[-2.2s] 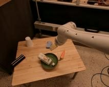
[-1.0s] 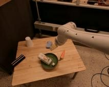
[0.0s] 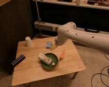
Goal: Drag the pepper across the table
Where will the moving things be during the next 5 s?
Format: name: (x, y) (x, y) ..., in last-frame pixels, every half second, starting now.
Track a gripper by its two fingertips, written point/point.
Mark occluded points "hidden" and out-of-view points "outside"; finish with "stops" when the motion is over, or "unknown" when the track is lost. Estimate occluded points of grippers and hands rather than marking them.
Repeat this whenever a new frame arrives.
robot's right gripper: (51, 49)/(61, 43) (51, 49)/(61, 43) (51, 49)/(61, 43) (52, 50)/(62, 44) (54, 53)/(64, 48) (54, 53)/(65, 51) (56, 54)/(66, 52) (57, 54)/(67, 54) (57, 54)/(67, 54) (57, 54)/(66, 55) (58, 54)/(65, 55)

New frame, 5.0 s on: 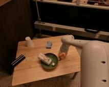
orange toy pepper: (63, 55) (62, 55) (62, 55) (61, 55) (58, 53) (55, 51) (51, 50) (48, 50) (45, 51) (42, 53) (40, 54)
green bowl: (49, 61) (49, 61) (49, 61) (49, 61) (49, 61) (49, 61) (48, 62) (47, 63) stops
plastic bottle with white label: (46, 59) (46, 59) (46, 59) (46, 59) (46, 59) (46, 60) (45, 61) (44, 62) (44, 62) stops
robot's right gripper: (58, 54)/(65, 55) (59, 54)/(64, 55) (60, 54)/(63, 54) (59, 53)/(62, 54) (55, 51)/(59, 51) (52, 51)/(55, 51) (48, 50)/(51, 50) (44, 51)/(48, 50) (42, 52)/(45, 51) (39, 53)/(43, 52) (36, 54)/(40, 53)

